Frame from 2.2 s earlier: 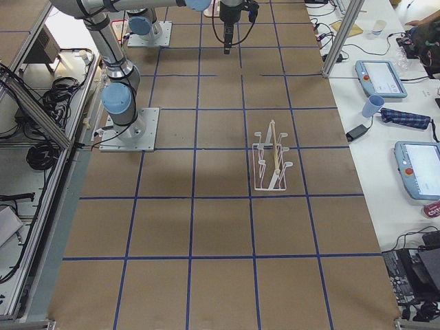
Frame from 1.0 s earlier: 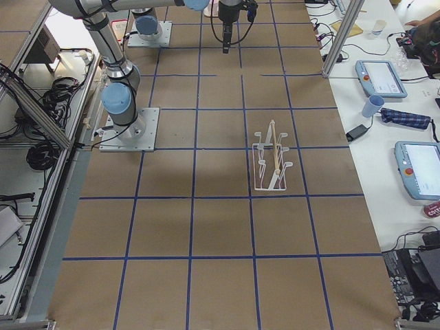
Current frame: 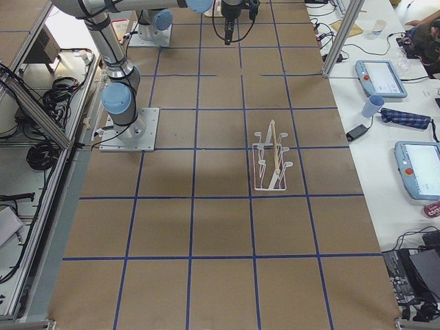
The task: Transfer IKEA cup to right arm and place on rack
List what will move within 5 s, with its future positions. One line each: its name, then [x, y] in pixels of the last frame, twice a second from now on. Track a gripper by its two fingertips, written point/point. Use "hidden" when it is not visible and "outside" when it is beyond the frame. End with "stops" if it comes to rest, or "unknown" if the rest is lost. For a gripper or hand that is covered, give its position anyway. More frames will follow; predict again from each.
robot's right gripper: [229, 27]/[227, 44] [231, 13]/[229, 33] [238, 4]/[234, 26] outside/[240, 15] outside/[243, 12] outside/[238, 11] outside/[237, 6] outside/[237, 6] outside/[239, 1] outside/[236, 4] outside/[233, 3]

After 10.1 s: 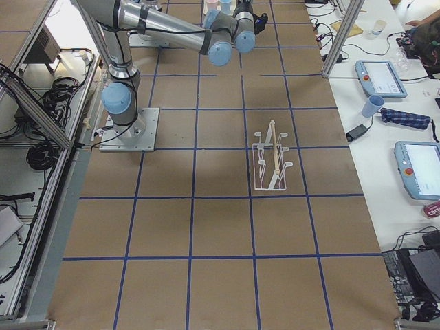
translucent white cup: hidden hidden hidden hidden [246, 82] [252, 97] [258, 114] [261, 124] [263, 129] [263, 132] [262, 135]
robot's left gripper: outside outside outside outside outside [223, 1]/outside [225, 3]/[226, 6] outside outside outside outside
robot's right gripper: outside/[240, 1] [243, 8]/[237, 21] [239, 31]/[235, 45] [237, 52]/[236, 65] [243, 72]/[243, 83] [251, 95]/[250, 107] [258, 108]/[258, 119] [260, 119]/[260, 131] [261, 124]/[260, 136] [260, 124]/[260, 136] [259, 127]/[259, 139]

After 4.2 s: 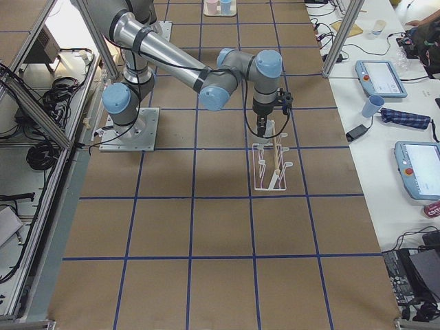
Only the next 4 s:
translucent white cup: [263, 131] [262, 133] [262, 136] [258, 138] stops
robot's right gripper: [260, 124]/[260, 136] [259, 125]/[259, 137] [259, 128]/[258, 140] [258, 130]/[258, 142] [258, 127]/[258, 143] [253, 116]/[253, 134] [233, 78]/[231, 95] [223, 52]/[219, 66] [218, 44]/[215, 57]

